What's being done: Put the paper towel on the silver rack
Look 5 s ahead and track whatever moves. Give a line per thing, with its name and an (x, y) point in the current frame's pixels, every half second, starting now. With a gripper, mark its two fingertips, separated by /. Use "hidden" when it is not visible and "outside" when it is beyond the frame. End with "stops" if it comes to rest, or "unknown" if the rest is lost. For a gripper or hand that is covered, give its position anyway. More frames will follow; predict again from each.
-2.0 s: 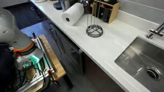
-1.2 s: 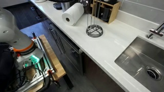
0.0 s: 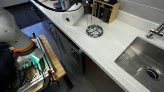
gripper: (77, 5)/outside (72, 10)/(67, 2) (70, 16)/(67, 7) (68, 17)/(65, 8) (67, 19)/(64, 10) (67, 19)/(65, 10) (68, 20)/(66, 11) (69, 19)/(67, 11) (70, 17)/(69, 13) (70, 17)/(69, 12) (68, 15)/(67, 10)

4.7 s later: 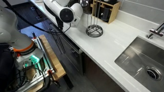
white paper towel roll: (73, 14) (70, 12) (68, 11) (68, 10) (70, 9) stops
gripper: (70, 17)/(69, 12) (67, 14)/(66, 9) (63, 5)/(61, 1) outside outside outside outside outside outside outside outside

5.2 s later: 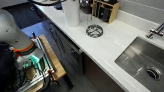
white paper towel roll: (71, 10) (70, 10) (66, 8) (66, 6) (65, 3) (66, 2) (71, 1) (76, 1) (81, 1) (85, 1) (90, 1)
gripper: (75, 0)/outside outside outside outside outside outside outside outside outside outside outside

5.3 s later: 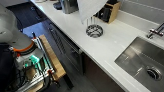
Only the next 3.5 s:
white paper towel roll: (93, 1) (94, 2) (94, 3) (96, 4) (98, 11) (99, 15) stops

